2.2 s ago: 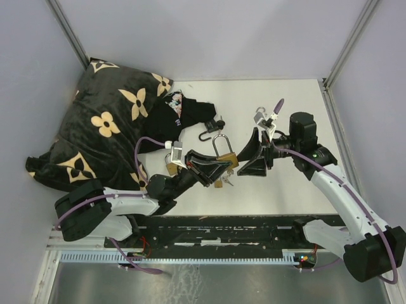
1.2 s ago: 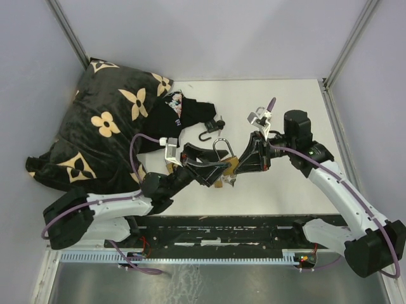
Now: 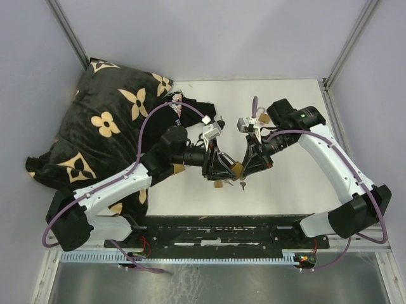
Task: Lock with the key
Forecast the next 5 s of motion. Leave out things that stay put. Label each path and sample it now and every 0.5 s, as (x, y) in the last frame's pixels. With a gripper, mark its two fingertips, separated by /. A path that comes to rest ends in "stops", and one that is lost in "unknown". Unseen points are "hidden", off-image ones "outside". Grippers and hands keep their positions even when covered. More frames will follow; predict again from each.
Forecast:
long-shackle brass padlock: (230, 165) (230, 166) (226, 170) (222, 171) (218, 157) (213, 143) (210, 140) (210, 141) (213, 142) stops
silver keys on ring: (243, 183) (242, 179) (238, 184) (234, 186) (233, 168) (232, 151) (231, 147) (231, 147) (234, 147) stops
robot's left gripper: (234, 169)/(236, 176) (236, 170)/(236, 174) (236, 172)/(236, 173) (226, 175)/(227, 176) (221, 152)/(222, 153) (220, 143)/(220, 144) (217, 140)/(217, 141) (219, 141)/(219, 142) (222, 142)/(222, 143) stops
robot's right gripper: (240, 173)/(240, 172) (240, 174)/(239, 173) (240, 174)/(239, 173) (244, 170)/(242, 153) (243, 155)/(242, 134) (247, 139)/(247, 122) (245, 133)/(245, 121) (245, 134)/(244, 123) (244, 134)/(243, 126) (238, 144)/(237, 137) (236, 143)/(236, 139)

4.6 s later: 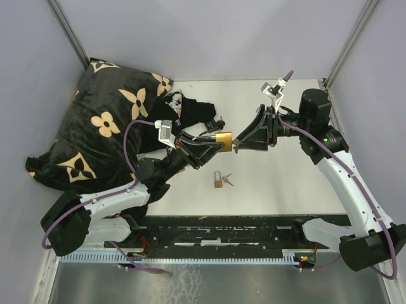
long-shackle brass padlock: (216, 141) (216, 142) (212, 142) (193, 142) (204, 153) (213, 152) stops
robot's left gripper: (224, 141)/(224, 142) (225, 140)/(225, 141) (219, 141)/(219, 142) (200, 140)/(201, 141) (205, 162)/(206, 161) (222, 151)/(223, 150) (219, 151)/(225, 148) (202, 148)/(214, 146) (196, 134)/(211, 138) (203, 118)/(214, 128) (201, 125)/(210, 133)
robot's right gripper: (237, 144)/(237, 138) (236, 142)/(236, 140) (238, 139)/(238, 139) (242, 138)/(242, 138) (239, 145)/(239, 145) (234, 144)/(235, 144) (234, 143)/(236, 143) (237, 137)/(247, 136) (239, 132)/(247, 125) (255, 138)/(265, 127) (257, 136)/(268, 127)

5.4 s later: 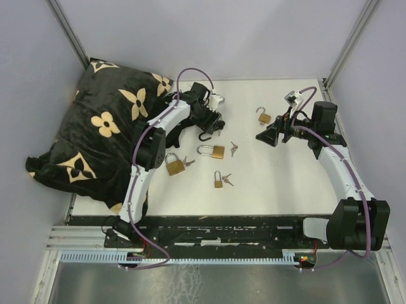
black padlock with keys: (211, 129) (211, 129) (212, 128) (214, 128) (220, 147) (238, 163) (241, 163) (244, 166) stops
robot's left gripper: (203, 126)/(212, 134) (207, 122)/(216, 129) (209, 123)/(216, 129) (212, 123)/(219, 128) (221, 145)/(225, 145) (241, 161)/(241, 162) (246, 161)/(245, 162) (249, 163)/(247, 164) (249, 164)/(248, 165) (249, 163)/(247, 165) (246, 160)/(245, 162)
robot's right gripper: (257, 136)/(267, 128) (257, 137)/(267, 129) (257, 137)/(266, 130) (256, 138)/(265, 130) (258, 156)/(261, 137) (255, 167)/(248, 142) (252, 172)/(244, 151) (249, 170)/(244, 157) stops

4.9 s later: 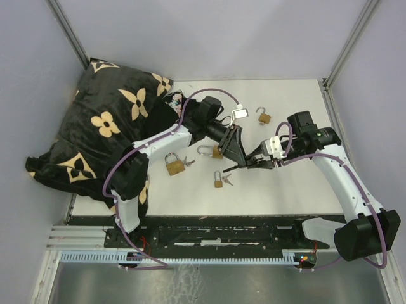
robot's left gripper: (246, 162)/(245, 164) (243, 144)/(241, 144) (214, 137)/(218, 146) (212, 152)/(219, 160) (226, 144)/(231, 149) (231, 148)/(232, 149) (234, 152)/(236, 153) (235, 156)/(250, 175) (207, 144)/(219, 154) (229, 152)/(234, 157) (235, 152)/(235, 152)
robot's right gripper: (247, 166)/(245, 157) (249, 172)/(246, 163) (248, 163)/(248, 156) (245, 145)/(247, 141) (244, 136)/(245, 134) (244, 134)/(245, 133) (242, 131)/(243, 132) (241, 131)/(242, 131) (242, 129)/(243, 128) stops

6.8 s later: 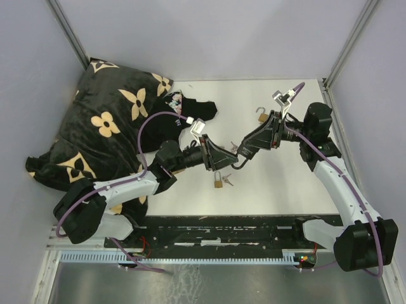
black padlock with keys: (245, 155) (245, 158) (245, 160) (245, 161) (245, 162) (244, 158) (242, 151) (246, 150) (251, 153) (253, 155) (252, 162)
robot's left gripper: (236, 155)/(238, 159) (227, 150)/(233, 160) (238, 154)/(242, 159) (245, 155)/(246, 158) (246, 156)/(247, 158) (238, 158)/(239, 157) (238, 146)/(239, 143) (247, 152)/(247, 148) (254, 156)/(254, 151) (254, 159)/(252, 146) (221, 167)/(220, 161)
robot's right gripper: (244, 141)/(245, 137) (244, 144)/(245, 140) (243, 147)/(243, 143) (242, 148)/(242, 144) (243, 148)/(243, 144) (252, 139)/(257, 125) (265, 169)/(262, 143) (256, 158)/(253, 136) (254, 151)/(252, 141) (255, 151)/(254, 144) (257, 161)/(257, 152)

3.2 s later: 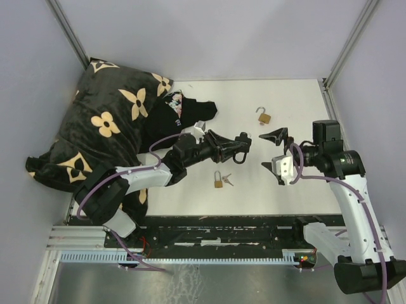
black padlock with keys: (242, 148) (248, 151) (253, 154) (253, 158) (252, 165) (250, 171) (249, 177) (249, 181) (249, 182) (247, 184) (244, 192)
robot's left gripper: (241, 148)/(242, 144) (251, 153)/(251, 149) (254, 155)/(254, 150) (242, 166)/(240, 153) (206, 156)/(211, 165) (227, 152)/(235, 172) (237, 177)/(241, 194) (232, 173)/(238, 185) (236, 179)/(237, 183) (238, 184)/(238, 184) (233, 192)/(233, 192)
robot's right gripper: (262, 162)/(260, 137) (255, 151)/(252, 135) (254, 149)/(252, 142) (256, 154)/(256, 146) (255, 168)/(256, 159) (261, 187)/(259, 179) (255, 185)/(253, 177) (254, 185)/(252, 177) (254, 186)/(252, 178) (253, 189)/(251, 181) (252, 193)/(249, 181)

